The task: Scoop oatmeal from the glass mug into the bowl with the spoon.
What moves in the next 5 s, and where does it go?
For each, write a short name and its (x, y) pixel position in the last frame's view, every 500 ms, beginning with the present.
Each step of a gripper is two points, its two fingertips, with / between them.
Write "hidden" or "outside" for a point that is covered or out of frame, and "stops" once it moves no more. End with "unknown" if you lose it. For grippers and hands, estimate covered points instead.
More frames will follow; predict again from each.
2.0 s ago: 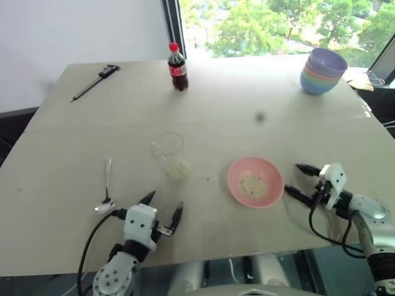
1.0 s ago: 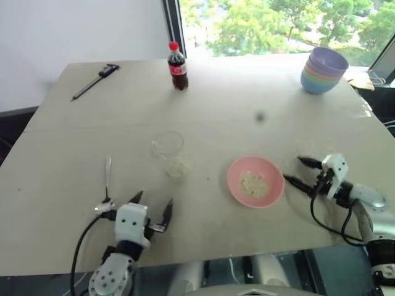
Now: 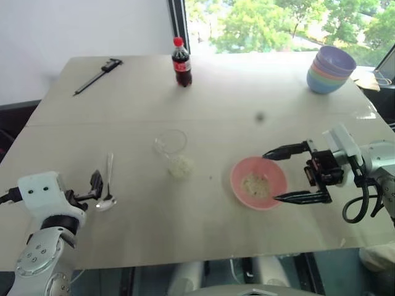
metal spoon: (107, 189) (107, 189) (107, 189) (92, 173) (66, 118) (168, 83) (207, 112) (209, 115) (209, 115) (233, 91) (242, 92)
left gripper: (58, 174)/(98, 170) (79, 184)/(114, 184) (100, 187)/(115, 186) (91, 178)/(96, 177) (66, 125)/(71, 125) (163, 90)/(168, 92) (200, 117)/(205, 120) (202, 121)/(207, 125) (200, 115)/(207, 125) (102, 117)/(121, 121) (109, 143)/(127, 147)
right gripper: (262, 156)/(273, 198) (261, 154)/(270, 195) (258, 148)/(265, 188) (255, 141)/(260, 180) (249, 122)/(250, 157) (237, 75)/(231, 95) (208, 68)/(204, 70) (210, 71)/(207, 73) (212, 74)/(209, 76) (249, 53)/(246, 56) (260, 59)/(257, 61)

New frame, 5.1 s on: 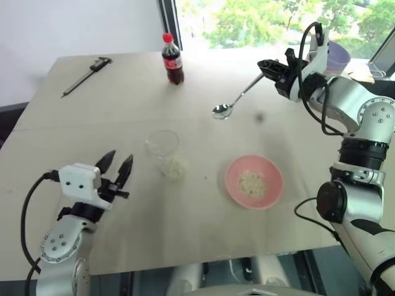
metal spoon: (243, 94) (245, 93) (247, 92) (248, 92) (247, 92) (246, 92) (239, 92) (226, 87) (212, 112) (211, 125) (224, 108)
glass mug: (172, 155) (171, 155) (171, 154) (170, 154) (174, 148) (178, 142) (193, 136) (196, 134) (203, 132) (207, 136) (208, 134)
left gripper: (115, 150)/(133, 154) (129, 145)/(144, 152) (140, 139)/(153, 147) (149, 133)/(160, 144) (153, 130)/(161, 137) (157, 127)/(162, 130) (167, 124)/(172, 126) (171, 122)/(175, 125) (178, 122)/(181, 125) (183, 123)/(187, 126) (184, 123)/(188, 126)
right gripper: (260, 61)/(257, 64) (264, 60)/(261, 63) (266, 60)/(263, 62) (268, 60)/(265, 62) (267, 60)/(264, 62) (266, 60)/(263, 62) (254, 57)/(251, 59) (236, 44)/(233, 47) (207, 82)/(204, 85) (210, 97)/(207, 99) (231, 79)/(228, 81)

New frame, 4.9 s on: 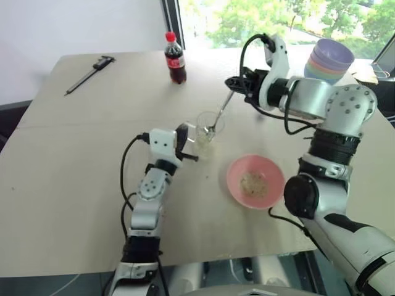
metal spoon: (223, 109) (230, 108) (235, 104) (240, 102) (245, 100) (253, 103) (263, 121) (272, 139) (270, 141) (265, 135) (257, 107)
glass mug: (207, 134) (209, 134) (214, 134) (215, 134) (216, 135) (217, 135) (215, 136) (214, 137) stops
pink bowl: (256, 183) (250, 177) (248, 177) (249, 178) (250, 180) (252, 181) stops
left gripper: (183, 123)/(188, 126) (186, 122)/(191, 125) (191, 121)/(195, 125) (192, 122)/(197, 125) (194, 122)/(198, 125) (195, 122)/(199, 125) (193, 123)/(198, 126) stops
right gripper: (228, 80)/(225, 82) (243, 76)/(239, 78) (249, 74)/(246, 76) (256, 72)/(253, 74) (264, 69)/(261, 72) (273, 73)/(269, 76) (281, 90)/(278, 93) (289, 108)/(286, 110) (281, 108)/(278, 111) (271, 102)/(268, 105) (265, 68)/(262, 70)

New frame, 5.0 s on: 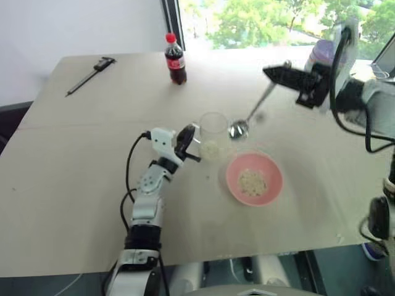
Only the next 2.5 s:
metal spoon: (257, 107) (236, 104) (223, 119) (217, 131) stops
left gripper: (191, 124)/(195, 127) (191, 125)/(196, 128) (192, 125)/(197, 128) (192, 126)/(197, 129) (188, 122)/(198, 130) (176, 139)/(188, 145)
right gripper: (265, 68)/(262, 70) (243, 66)/(240, 69) (230, 72)/(226, 75) (239, 62)/(233, 65) (237, 62)/(231, 65) (285, 81)/(279, 83)

